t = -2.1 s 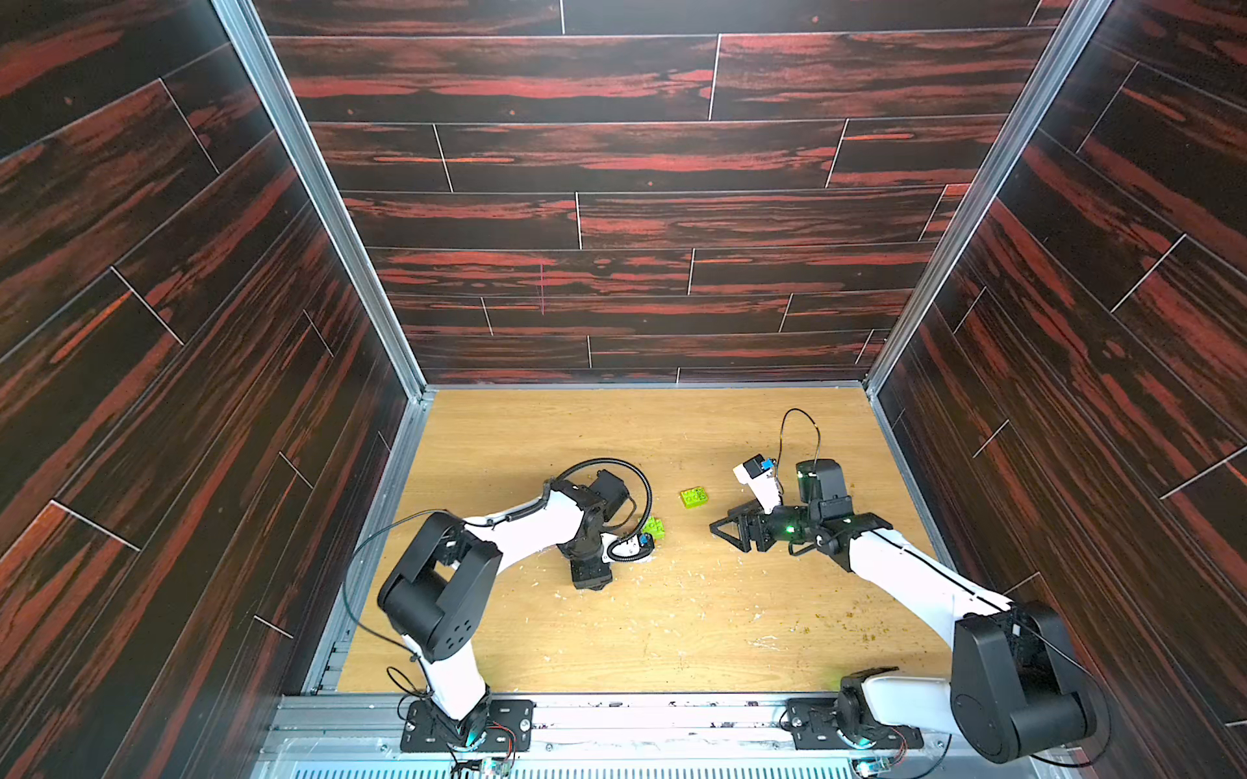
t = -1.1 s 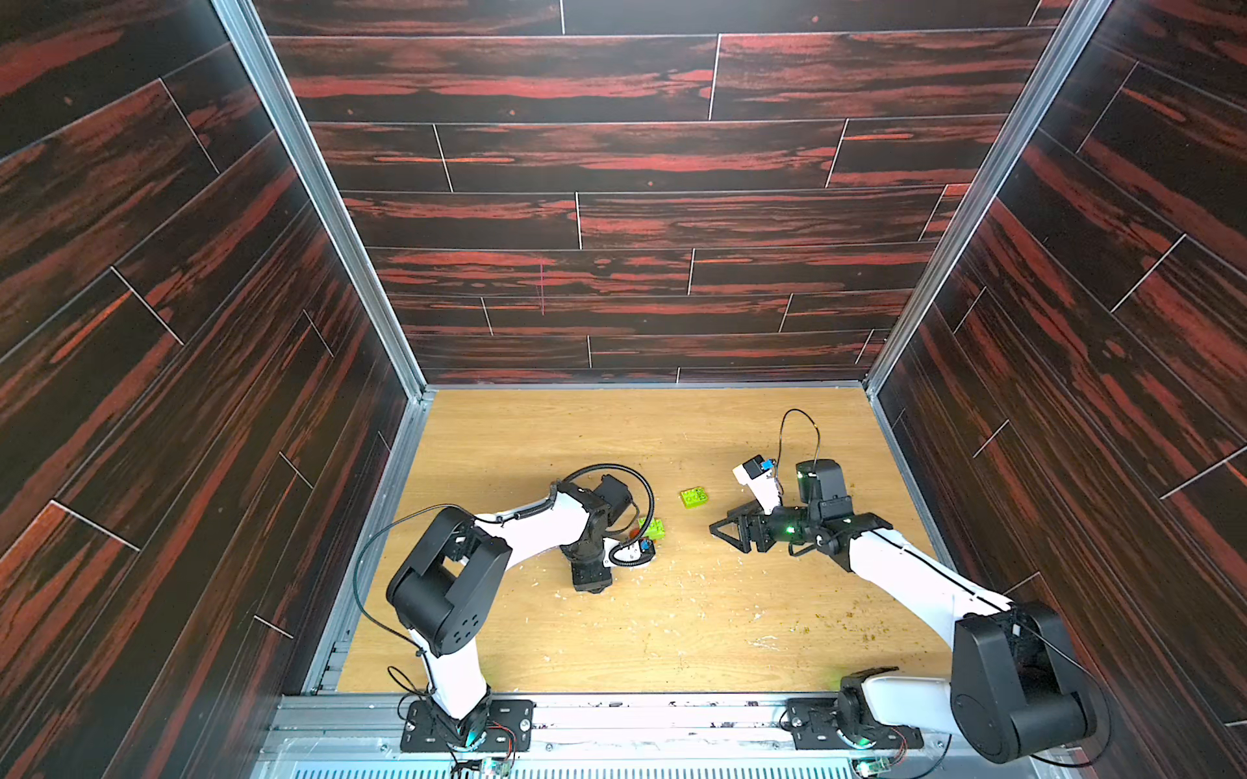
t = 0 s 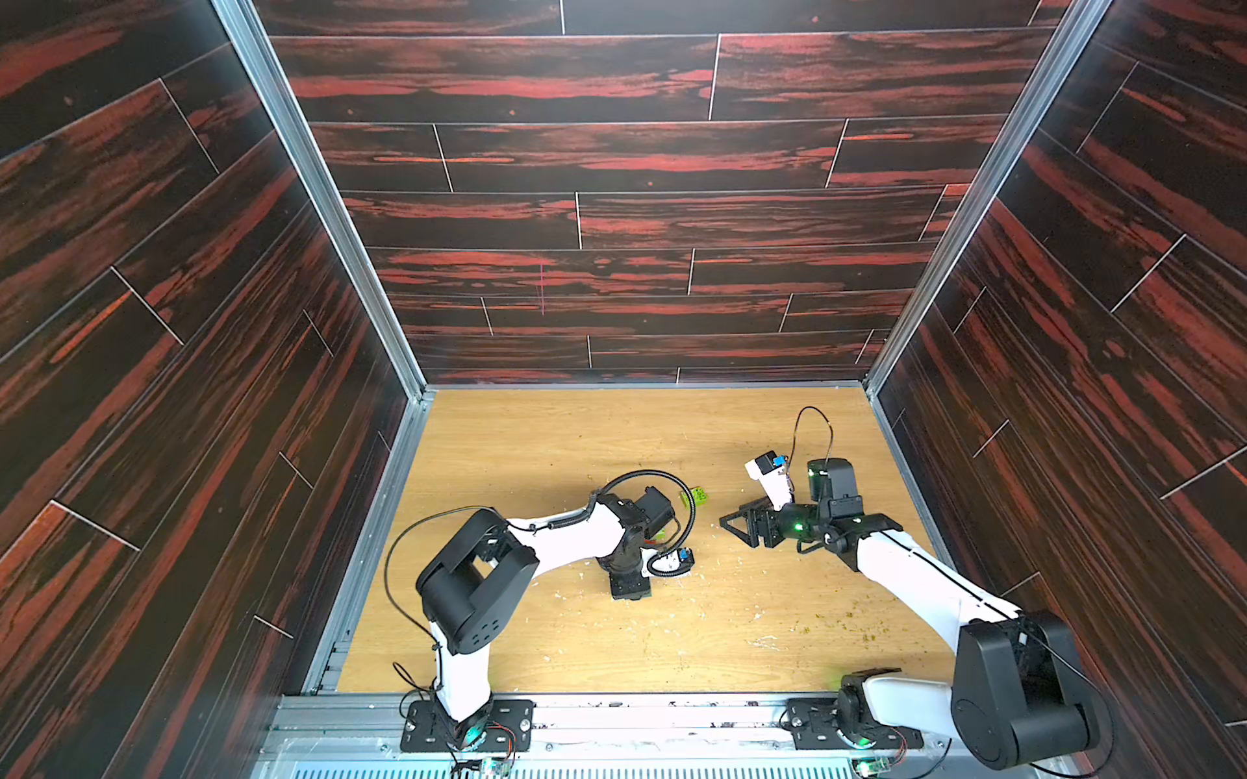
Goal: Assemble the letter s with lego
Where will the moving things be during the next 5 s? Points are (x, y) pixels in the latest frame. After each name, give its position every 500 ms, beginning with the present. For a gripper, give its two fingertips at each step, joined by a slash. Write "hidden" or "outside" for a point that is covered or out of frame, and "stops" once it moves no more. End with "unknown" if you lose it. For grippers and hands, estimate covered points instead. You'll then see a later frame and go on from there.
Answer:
larger lime green lego brick: (694, 497) (694, 497) (694, 497) (694, 497) (694, 497) (693, 501) (688, 525) (665, 575) (656, 581) stops
left gripper: (637, 596)/(637, 576) (637, 600)/(637, 573) (610, 588)/(598, 561) (602, 588)/(589, 562) (598, 588)/(585, 563) stops
right gripper: (719, 522)/(735, 508) (719, 516)/(735, 504) (713, 502)/(727, 483) (702, 507)/(704, 486) (693, 510)/(692, 487) (689, 511)/(692, 491) (684, 535)/(688, 516) (660, 585)/(665, 566) (652, 590)/(656, 571) stops

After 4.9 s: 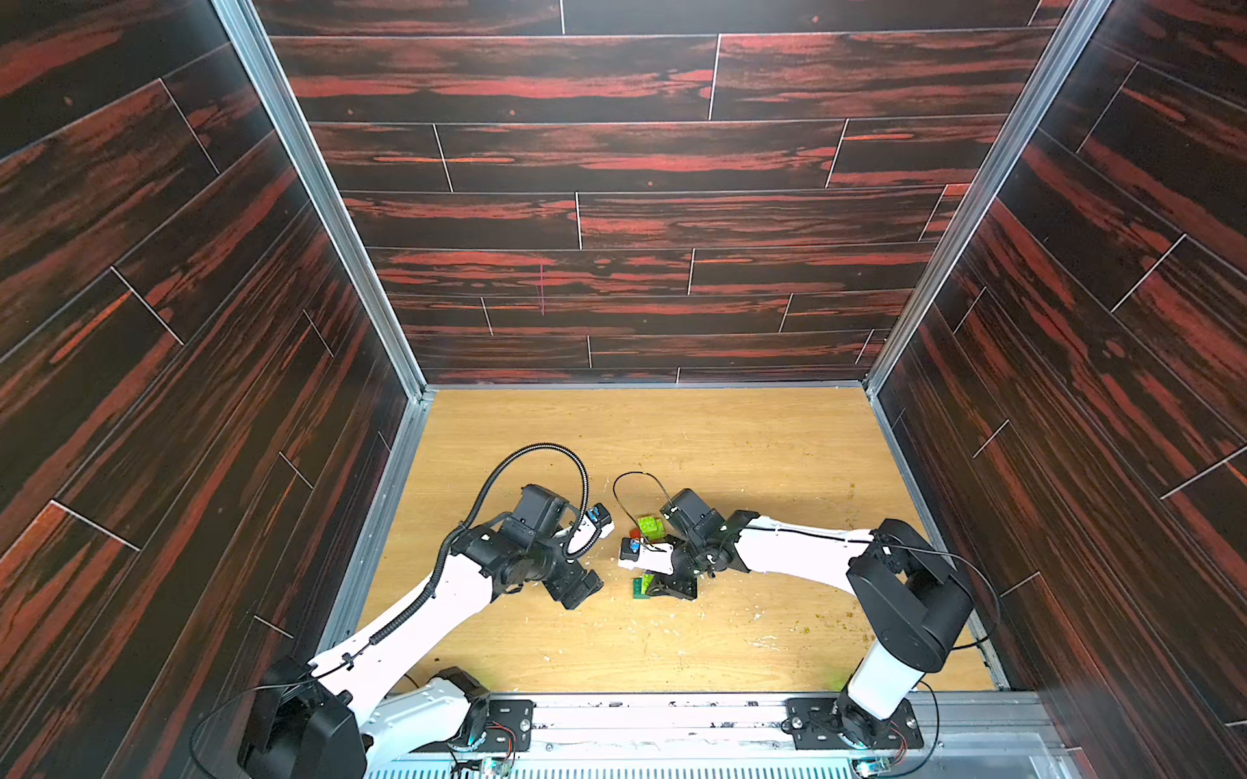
left gripper: (590, 594)/(577, 569) (592, 595)/(578, 569) (594, 596)/(580, 570) (594, 596)/(581, 571) (595, 594)/(582, 569) (596, 588)/(583, 567) (598, 582)/(585, 561) (594, 576)/(581, 557) (593, 570)/(586, 553) (598, 559)/(602, 541) (625, 576)/(627, 561)
right gripper: (651, 592)/(655, 573) (651, 593)/(655, 573) (652, 594)/(655, 574) (654, 593)/(655, 573) (656, 590)/(656, 570) (657, 588)/(657, 569) (655, 586)/(655, 567) (647, 590)/(651, 571) (643, 598)/(649, 576) (641, 598)/(647, 575) (659, 563)/(674, 551)

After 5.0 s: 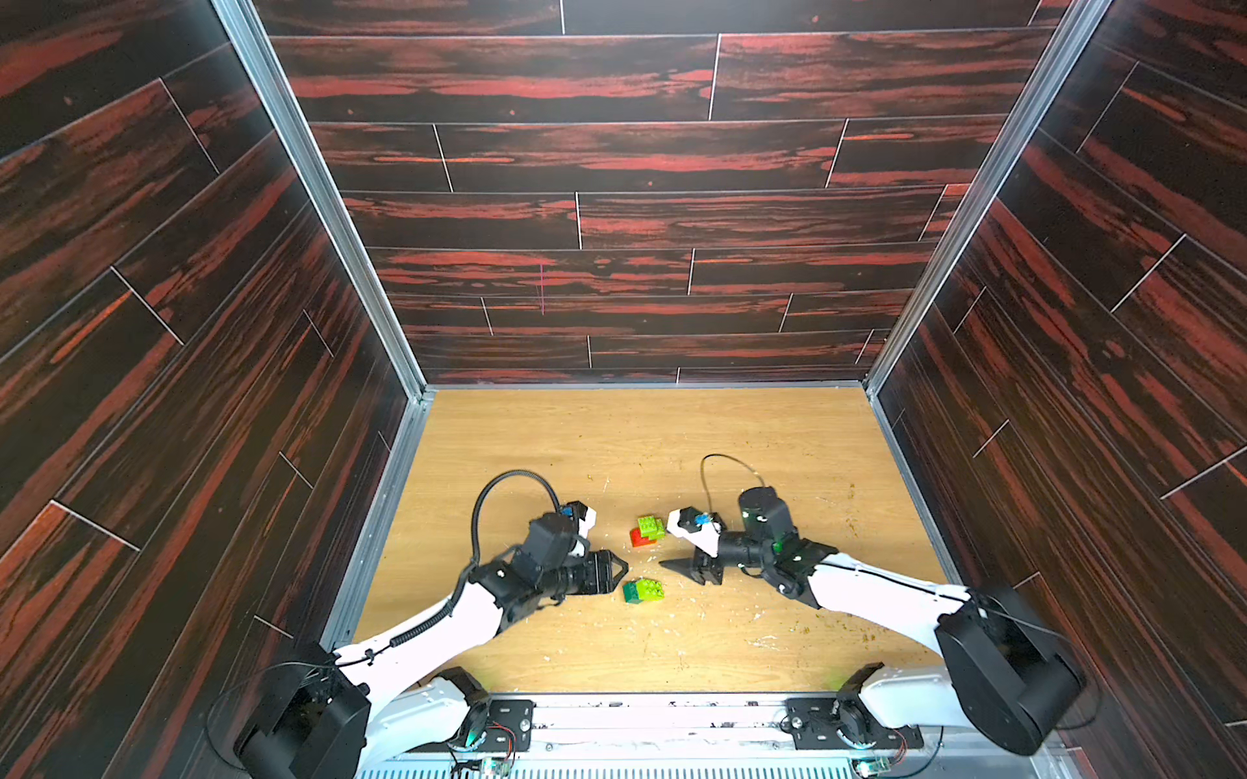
dark green lego brick: (633, 592) (635, 592) hidden hidden hidden hidden (633, 534) (637, 529) (637, 523) stops
larger lime green lego brick: (649, 588) (649, 588) (649, 588) (651, 588) (650, 587) (649, 586) (649, 546) (654, 525) (651, 519) stops
left gripper: (625, 576)/(627, 561) (633, 598)/(633, 578) (637, 598)/(639, 580) (635, 598)/(637, 580) (635, 597)/(637, 579) (635, 596)/(637, 578) (632, 556)/(634, 541) (637, 534)/(639, 521) (635, 529)/(637, 514) stops
right gripper: (659, 563)/(674, 551) (676, 539)/(692, 524) (678, 538)/(693, 519) (678, 539)/(692, 516) (677, 538)/(692, 515) (676, 538)/(692, 514) (668, 532)/(678, 518) (666, 532)/(671, 519) (663, 532)/(666, 515) stops

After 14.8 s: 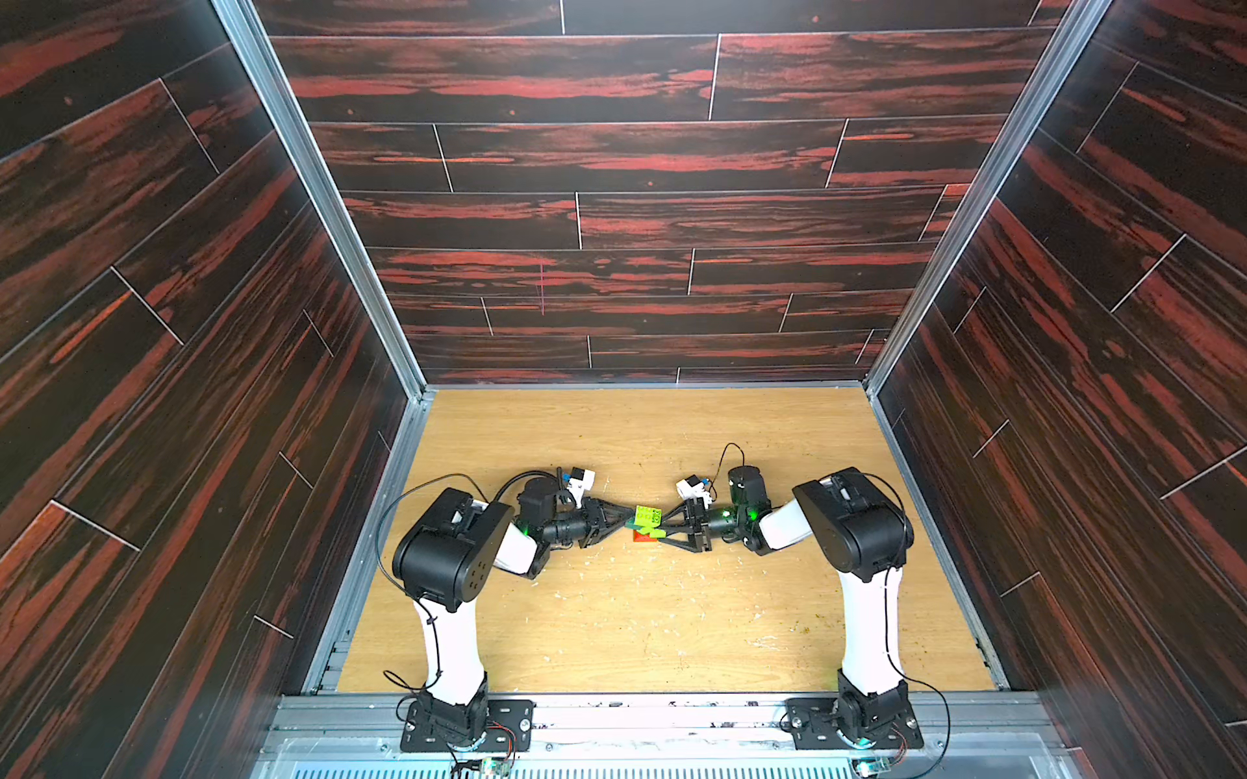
dark green lego brick: (633, 518) (634, 516) (633, 512) (622, 519) (603, 552) (595, 571) stops
larger lime green lego brick: (647, 516) (648, 513) (647, 508) (636, 515) (617, 549) (607, 569) stops
small lime green lego brick: (645, 526) (632, 527) (623, 528) hidden (597, 513) (598, 514) (598, 514) hidden hidden (608, 493) (617, 463)
left gripper: (629, 524)/(633, 508) (630, 522)/(634, 506) (629, 518)/(633, 502) (616, 525)/(621, 510) (597, 558)/(603, 542) (586, 577)/(593, 560) (586, 532)/(591, 514) (602, 523)/(604, 501) (602, 525)/(605, 505) (607, 509)/(611, 491) (620, 472)/(621, 455)
right gripper: (659, 539)/(657, 524) (659, 539)/(655, 523) (659, 539)/(655, 521) (668, 537)/(661, 519) (688, 529)/(676, 515) (697, 520)/(685, 509) (718, 498)/(706, 482) (737, 490)/(727, 471) (742, 489)/(732, 471) (725, 487)/(713, 470) (709, 478)/(718, 461)

